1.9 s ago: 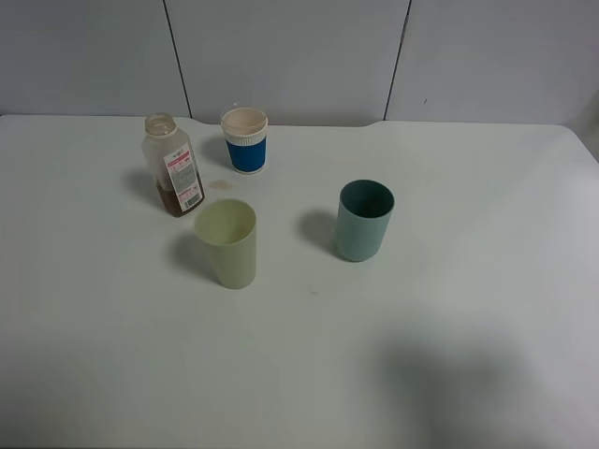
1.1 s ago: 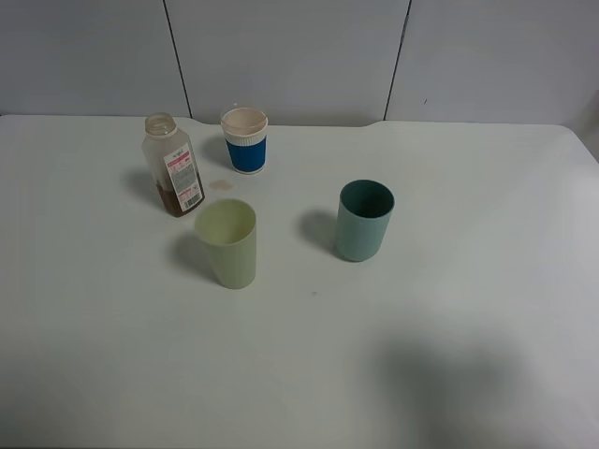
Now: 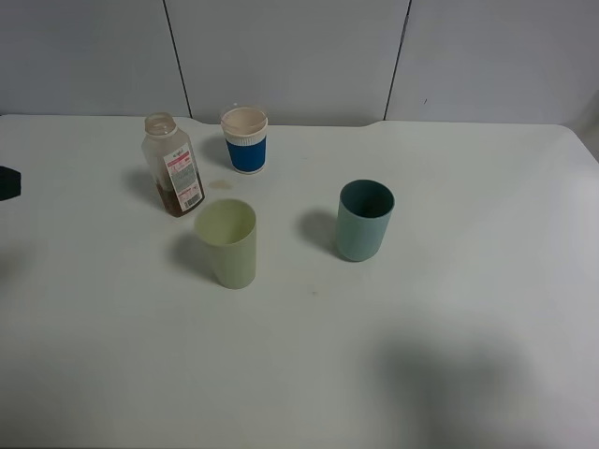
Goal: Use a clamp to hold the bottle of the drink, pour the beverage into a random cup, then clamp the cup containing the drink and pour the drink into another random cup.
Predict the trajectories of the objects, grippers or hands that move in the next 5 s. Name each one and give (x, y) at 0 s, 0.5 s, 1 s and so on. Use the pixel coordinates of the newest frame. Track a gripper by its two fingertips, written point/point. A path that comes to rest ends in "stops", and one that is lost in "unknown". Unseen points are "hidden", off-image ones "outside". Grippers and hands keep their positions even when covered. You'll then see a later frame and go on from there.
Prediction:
clear plastic drink bottle: (173, 166) (173, 166) (173, 166) (173, 166) (174, 166) (175, 165) (176, 165) (178, 165) (181, 165) (136, 142) (116, 118)
left gripper: (20, 187)/(2, 170) (70, 210)/(43, 177) (136, 223)/(111, 191) (172, 207)/(149, 182) (195, 195)/(170, 173) (198, 188)/(168, 165) (210, 185)/(177, 160) (215, 183)/(185, 159) (205, 178)/(184, 161) (162, 154)/(143, 140) (147, 138)/(122, 114)

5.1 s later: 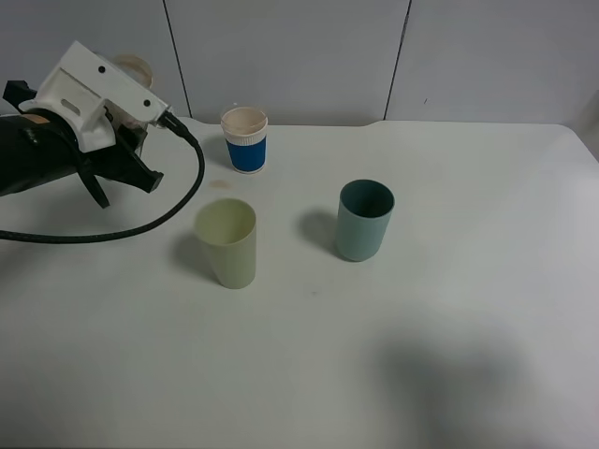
clear plastic drink bottle: (114, 114) (139, 135) (145, 152) (142, 151) (141, 149) (155, 159) (161, 159) (160, 158) (158, 156) stops
left gripper: (146, 136)/(120, 110) (160, 158)/(125, 112) (159, 178)/(128, 121) (151, 180)/(135, 122) (147, 178)/(144, 121) (155, 187)/(156, 134) (160, 188)/(165, 138) (158, 186)/(165, 135) (155, 184)/(163, 132) (152, 182)/(162, 131) (149, 181)/(161, 129)

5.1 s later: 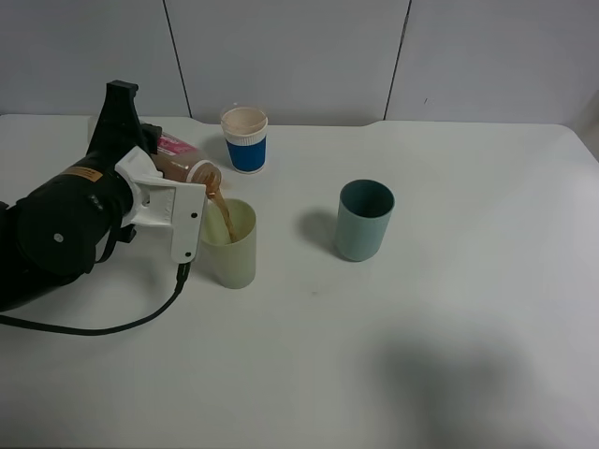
clear plastic drink bottle: (154, 152) (148, 145) (144, 139) (148, 132) (162, 119) (165, 113) (145, 116) (123, 121) (92, 134) (61, 147) (77, 164)
left gripper: (149, 181)/(161, 129) (141, 172)/(156, 121) (134, 164)/(153, 112) (134, 155)/(158, 104) (143, 139)/(173, 90) (153, 134)/(171, 87) (153, 144)/(138, 98) (147, 153)/(106, 110) (121, 157)/(86, 126) (95, 161)/(66, 142) (109, 174)/(83, 157)

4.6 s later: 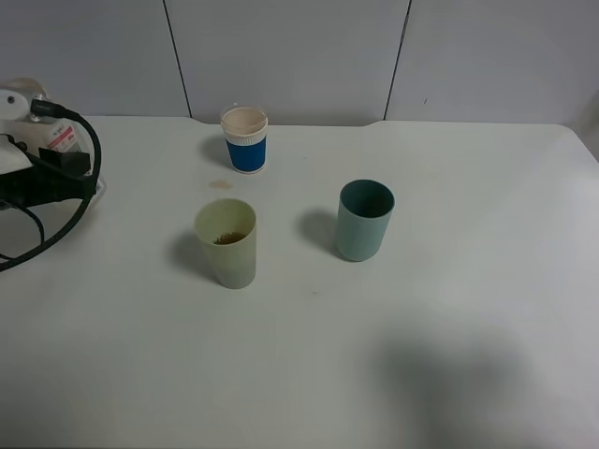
clear plastic drink bottle: (54, 150) (82, 167) (98, 177) (105, 182) (112, 186) stops
left gripper: (90, 162)/(62, 145) (114, 177)/(88, 161) (129, 188)/(104, 170) (138, 194)/(110, 175) (147, 201)/(116, 180) (154, 205)/(118, 177) (126, 202)/(62, 184) (69, 163)/(17, 150) (32, 126)/(9, 110) outside outside

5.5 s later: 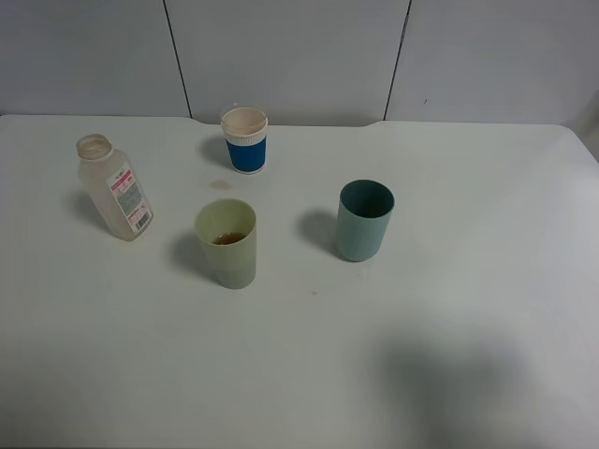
right gripper: outside outside outside outside outside outside outside (518, 80)/(521, 61) (313, 94)/(310, 78) (230, 165)/(226, 152) (237, 231)/(235, 219)

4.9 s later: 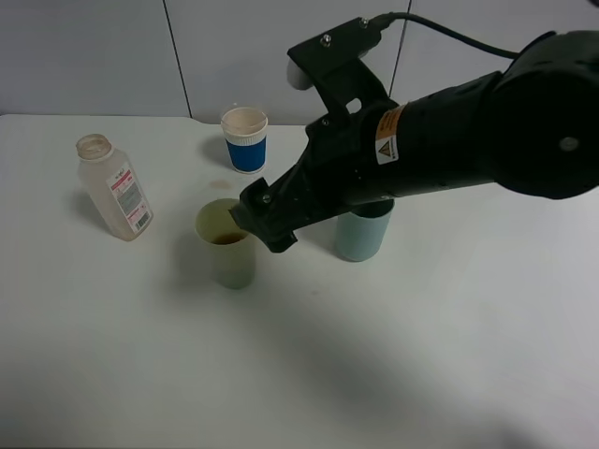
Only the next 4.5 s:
right gripper: (235, 221)/(231, 210) (245, 263)/(246, 250) (249, 297)/(259, 277) (236, 301)/(272, 264) (225, 292)/(277, 249) (220, 285)/(275, 245) (213, 278)/(271, 239) (205, 282)/(263, 241) (203, 281)/(258, 243) (206, 274)/(255, 244)

